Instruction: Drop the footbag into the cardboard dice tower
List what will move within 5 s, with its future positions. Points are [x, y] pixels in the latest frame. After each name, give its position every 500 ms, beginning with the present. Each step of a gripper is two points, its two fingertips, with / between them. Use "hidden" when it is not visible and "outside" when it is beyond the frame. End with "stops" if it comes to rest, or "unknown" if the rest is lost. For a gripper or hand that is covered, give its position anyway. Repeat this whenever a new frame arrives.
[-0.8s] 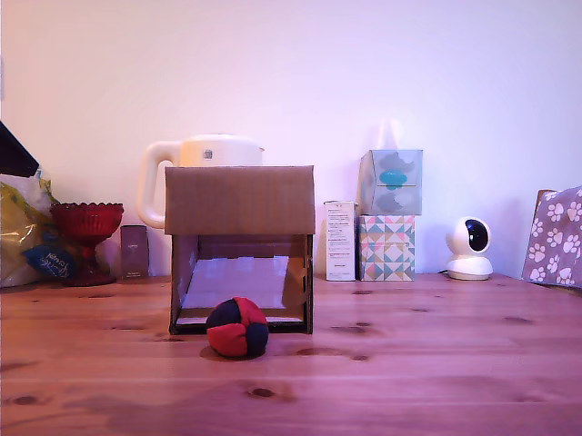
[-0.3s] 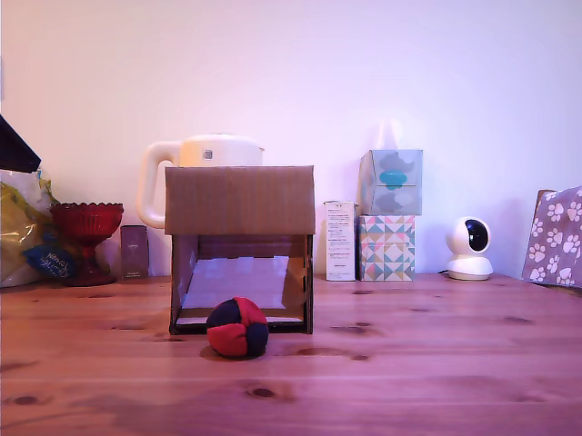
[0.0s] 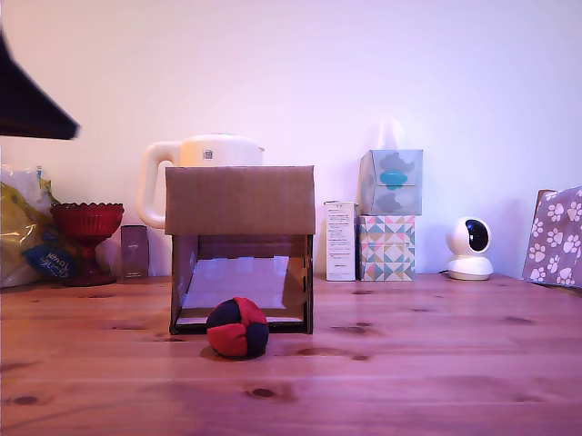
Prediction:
red and black footbag: [237, 327] [237, 327] [237, 327] [237, 327] [237, 327] [237, 327] [233, 326] [221, 260] [212, 123] [215, 71] [232, 113]
black robot gripper: [76, 132]/[73, 134] [171, 159]/[167, 160] [211, 227]/[201, 227] [246, 264]/[202, 270] [269, 285]/[202, 291] [266, 319]/[205, 316] [253, 338]/[212, 325] [241, 276]/[207, 259] [237, 139]/[202, 124] [237, 84]/[207, 71] [250, 122]/[224, 111]

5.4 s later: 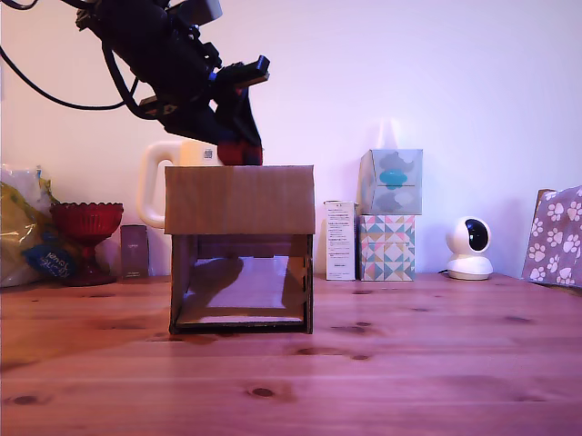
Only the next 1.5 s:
red and black footbag: [239, 153] [211, 320] [204, 327] [204, 327]
black robot gripper: [258, 153]/[231, 145] [266, 107]/[228, 114] [236, 68]/[229, 72] [198, 141]/[195, 144]

